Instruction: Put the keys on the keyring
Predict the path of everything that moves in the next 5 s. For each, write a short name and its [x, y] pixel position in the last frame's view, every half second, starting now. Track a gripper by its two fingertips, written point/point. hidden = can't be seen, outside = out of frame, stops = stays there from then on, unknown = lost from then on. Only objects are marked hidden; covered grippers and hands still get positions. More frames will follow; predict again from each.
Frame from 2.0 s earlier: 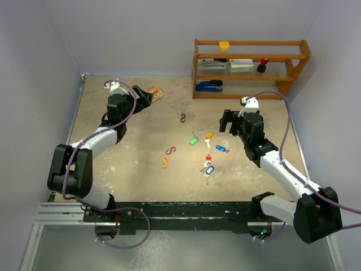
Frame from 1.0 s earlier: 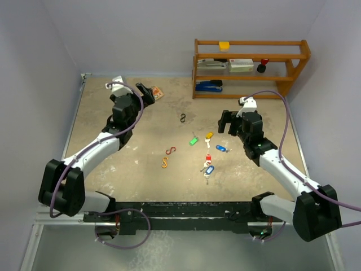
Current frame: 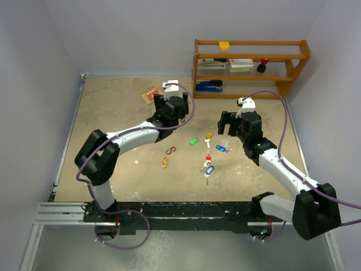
robot's left gripper: [164, 102]/[182, 102] [176, 112]/[190, 113] [175, 115]/[188, 116] [176, 117]/[187, 118] [179, 117]/[184, 118] [181, 117]/[182, 117] [176, 107]/[177, 107] [172, 106]/[173, 106] stops
robot's right gripper: [219, 123]/[237, 122] [219, 123]/[238, 122] [219, 123]/[238, 122] [219, 123]/[238, 122] [219, 124]/[238, 123] [219, 124]/[238, 123] [209, 130]/[223, 128] [200, 136]/[206, 135] [198, 139]/[202, 138] [197, 139]/[200, 138] [198, 136]/[198, 136]

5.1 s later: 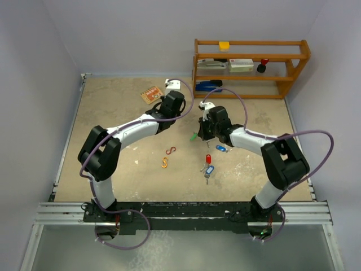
key with green tag: [194, 136] hidden [207, 130] [206, 130] [205, 130] [205, 131] [205, 132] [205, 133] [204, 133] [201, 127] [195, 118]
robot's left gripper: [172, 107]/[173, 107] [183, 112]/[184, 112] [194, 118]/[195, 118] [202, 124]/[202, 125] [202, 125]/[202, 125] [203, 125]/[203, 125] [204, 125]/[205, 125] [204, 125]/[205, 125] [204, 125]/[205, 125] [203, 120]/[203, 120] [187, 105]/[188, 105]
robot's right gripper: [198, 134]/[198, 134] [203, 131]/[203, 131] [207, 128]/[207, 128] [208, 127]/[208, 127] [208, 127]/[208, 127] [207, 128]/[207, 128] [206, 128]/[206, 128] [205, 129]/[205, 129] [205, 129]/[205, 129] [202, 131]/[209, 128] [212, 128]/[223, 128]

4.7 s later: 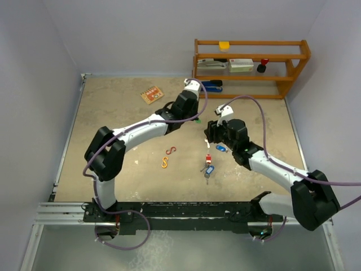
black S-shaped clip: hidden hidden hidden hidden hidden hidden [192, 111] [201, 114] [207, 118] [212, 122] [213, 124]
key with green tag: [198, 121] [192, 116] hidden hidden [186, 116] [186, 116] [189, 117] [197, 123] [203, 125] [209, 129] [210, 132]
key with blue tag: [222, 148] [222, 148] [222, 148] [222, 148] [223, 148] [223, 147] [221, 141] [215, 134] [215, 134] [216, 132] [216, 130]
robot's left gripper: [196, 110]/[196, 111] [187, 106]/[188, 106] [187, 106]/[188, 106] [187, 106]/[187, 106] [187, 106]/[187, 106] [186, 105]/[186, 105] [189, 107]/[190, 107] [203, 115]/[203, 116] [208, 117]/[208, 117] [211, 123]/[211, 123] [214, 124]/[214, 124]
robot's right gripper: [205, 130]/[214, 127] [219, 134]/[228, 134] [224, 146]/[231, 147] [225, 148]/[231, 148] [226, 148]/[230, 149] [227, 148]/[228, 148] [224, 138]/[224, 138] [217, 129]/[217, 129] [216, 130]/[216, 130] [217, 126]/[217, 126] [217, 126]/[217, 126]

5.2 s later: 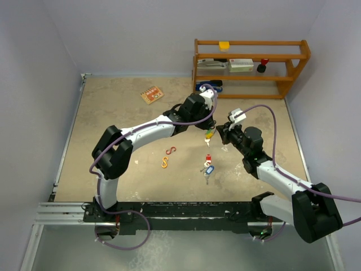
black S-shaped clip: [214, 124] [214, 125] [214, 125] [214, 125] [214, 125] [213, 121] [202, 114] [196, 107] [192, 108] [190, 110] [191, 119]
key with green tag: [209, 132] [210, 133] [211, 134] [210, 133] [210, 133] [211, 129] [199, 122] [194, 115] [190, 117] [187, 118] [185, 120]
key with blue tag: [215, 130] [215, 131] [214, 132] [213, 131] [213, 131] [213, 129] [199, 122] [195, 116] [191, 119] [189, 120] [190, 125]
robot's left gripper: [214, 124]/[214, 125] [214, 126]/[215, 127] [214, 126]/[215, 127] [214, 126]/[215, 126] [214, 126]/[215, 126] [215, 120]/[216, 120] [198, 111]/[198, 111] [194, 104]/[195, 104] [191, 108]/[192, 107] [188, 107]/[189, 106] [182, 106]/[185, 105]
robot's right gripper: [217, 126]/[217, 126] [216, 127]/[216, 127] [215, 128]/[215, 128] [213, 129]/[213, 129] [212, 129]/[212, 129] [211, 130]/[216, 127] [224, 129]/[238, 129] [223, 131]/[237, 132] stops

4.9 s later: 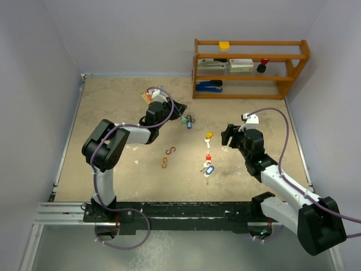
robot's left gripper: [183, 107]/[186, 106] [179, 107]/[184, 105] [172, 104]/[181, 100] [171, 126]/[183, 127] [163, 140]/[175, 144] [164, 144]/[175, 149] [164, 148]/[174, 152] [165, 148]/[174, 153] [167, 149]/[172, 151] [169, 148]/[173, 151] [171, 149]/[172, 149]
robot's right gripper: [222, 133]/[236, 132] [222, 132]/[237, 132] [214, 134]/[228, 133] [212, 136]/[225, 134] stops

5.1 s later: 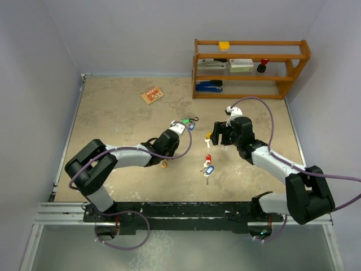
robot's left gripper: [171, 149]/[172, 149] [180, 119]/[180, 119] [187, 106]/[188, 106] [182, 107]/[183, 107] [180, 109]/[181, 109] stops
robot's right gripper: [211, 136]/[224, 134] [211, 137]/[223, 135] [206, 141]/[217, 139] [204, 140]/[214, 138] [205, 137]/[212, 136] [208, 136]/[208, 136] [205, 133]/[213, 132] [204, 140]/[213, 138] [201, 138]/[210, 136] [195, 136]/[203, 135] [198, 138]/[205, 137]

